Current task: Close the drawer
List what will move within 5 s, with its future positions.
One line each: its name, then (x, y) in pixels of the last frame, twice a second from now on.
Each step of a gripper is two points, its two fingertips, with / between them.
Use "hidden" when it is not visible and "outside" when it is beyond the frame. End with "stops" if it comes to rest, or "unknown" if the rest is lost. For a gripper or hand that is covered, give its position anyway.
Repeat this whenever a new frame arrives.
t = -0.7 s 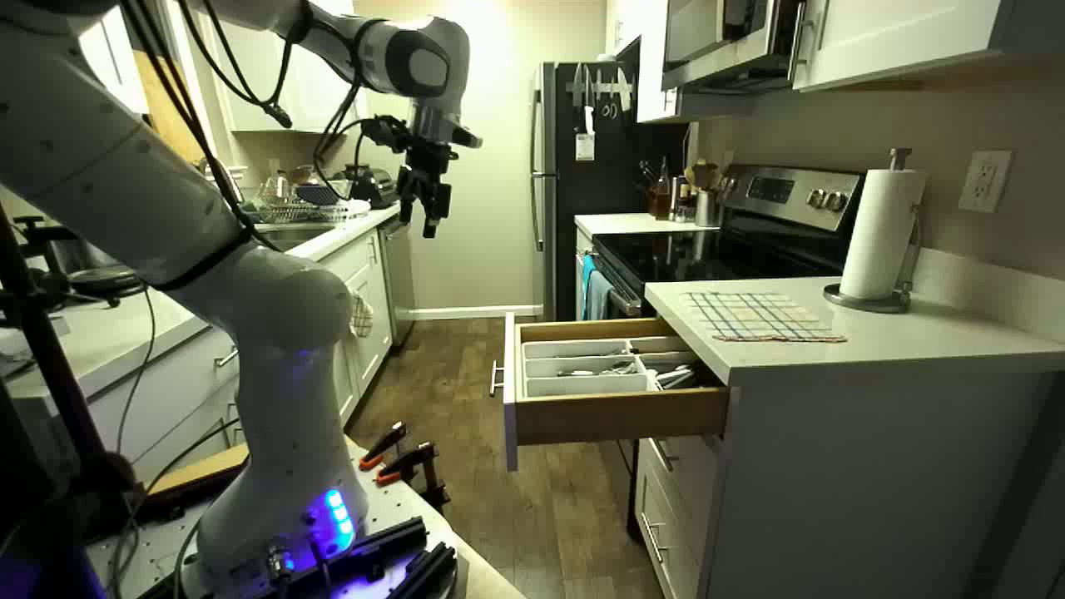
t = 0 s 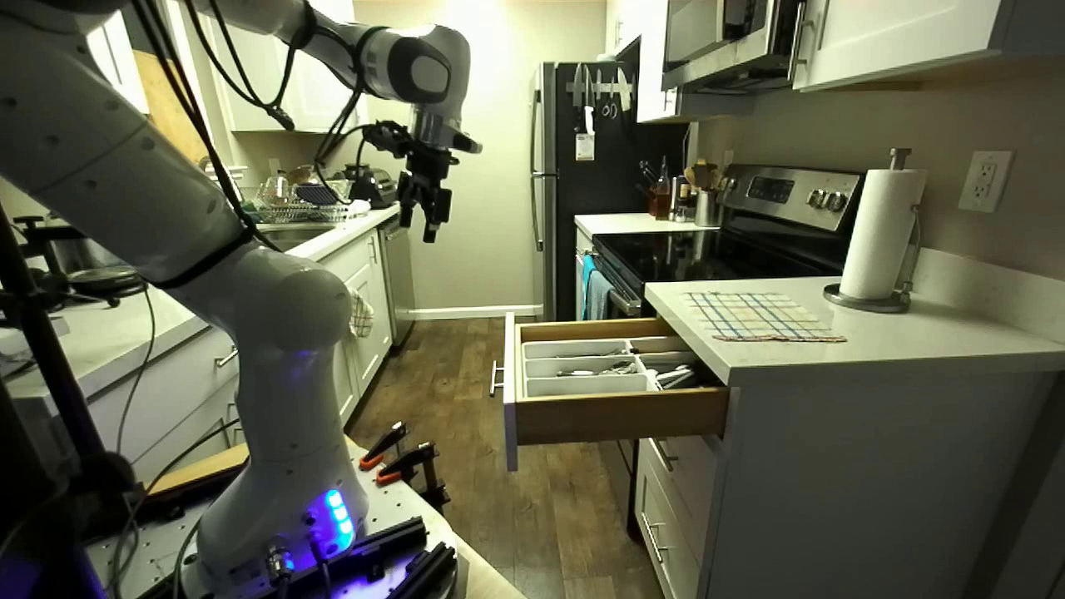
gripper: (428, 242)/(407, 229) (440, 290)/(418, 276) (454, 316)/(431, 304) (474, 334)/(449, 322) (494, 351)/(467, 338) (517, 349)/(489, 337) (541, 337)/(513, 325) (507, 337)/(482, 323) (505, 354)/(481, 338) stops

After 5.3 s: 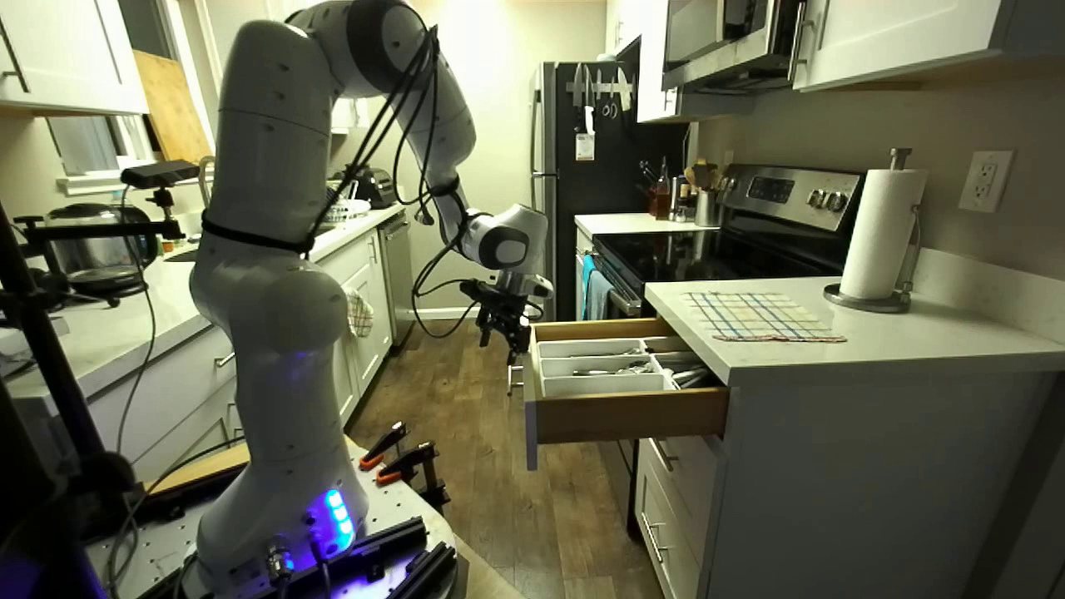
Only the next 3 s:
wooden cutlery drawer with white front: (627, 381) (638, 379) (661, 378) (698, 377) (743, 375) (764, 374) (769, 374)
gripper: (509, 365)/(485, 348) (519, 361)/(495, 345) (541, 363)/(515, 350) (590, 352)/(564, 338) (613, 327)/(588, 312) (566, 338)/(545, 320) (556, 343)/(535, 324)

